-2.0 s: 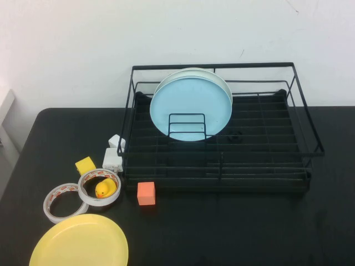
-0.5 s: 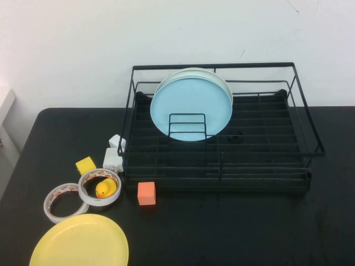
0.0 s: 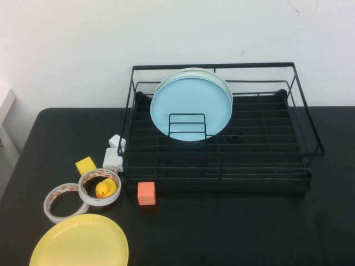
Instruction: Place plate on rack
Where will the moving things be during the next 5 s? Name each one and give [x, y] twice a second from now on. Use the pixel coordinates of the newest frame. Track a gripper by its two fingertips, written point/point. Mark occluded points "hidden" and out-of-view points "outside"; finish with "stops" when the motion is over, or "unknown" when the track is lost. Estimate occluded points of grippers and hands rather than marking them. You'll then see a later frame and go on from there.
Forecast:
yellow plate: [79, 255] [79, 255] [79, 255] [79, 255] [79, 255] [79, 255] [79, 255] [80, 255] [81, 254] [110, 246] [145, 240]
robot's left gripper: outside outside outside outside [19, 246]/[40, 244] [31, 240]/[48, 238] [20, 241]/[46, 231] [29, 253]/[57, 243] [37, 264]/[62, 253] [65, 262]/[66, 262] [108, 245]/[109, 245]

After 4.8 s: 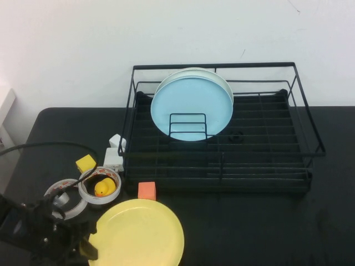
yellow plate: [136, 240] [158, 239] [176, 203] [206, 190] [219, 180] [219, 171] [215, 157] [198, 123] [180, 88] [173, 70] [184, 87]
robot's left gripper: [99, 249]/[99, 249] [123, 249]/[123, 249] [132, 188]/[132, 188] [154, 156]/[155, 156] [153, 149]/[153, 149] [153, 150]/[159, 153] [108, 132]/[127, 143] [70, 212]/[70, 212] [59, 263]/[59, 263] outside outside
robot's right gripper: outside outside outside [298, 136]/[302, 118] [251, 170]/[255, 149] [242, 157]/[244, 151] [241, 137]/[243, 129] [222, 76]/[223, 68] [189, 39]/[190, 31] [190, 63]/[191, 57] [201, 77]/[202, 72]

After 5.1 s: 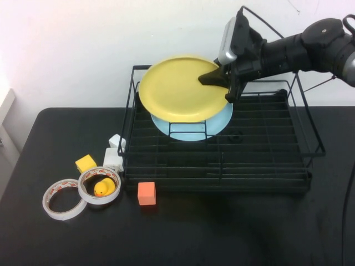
yellow plate: [185, 89] [189, 110] [190, 115] stops
robot's left gripper: outside outside outside outside [19, 208]/[19, 208] stops
robot's right gripper: [201, 80]/[202, 75] [203, 86]/[206, 76] [204, 52]/[213, 36] outside outside outside outside outside outside outside outside

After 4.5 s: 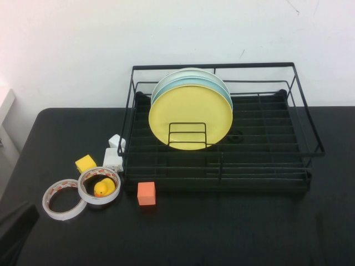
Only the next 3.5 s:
robot's left gripper: [20, 209]/[20, 209] [20, 209]/[20, 209] [18, 211]/[18, 211] outside outside outside stops

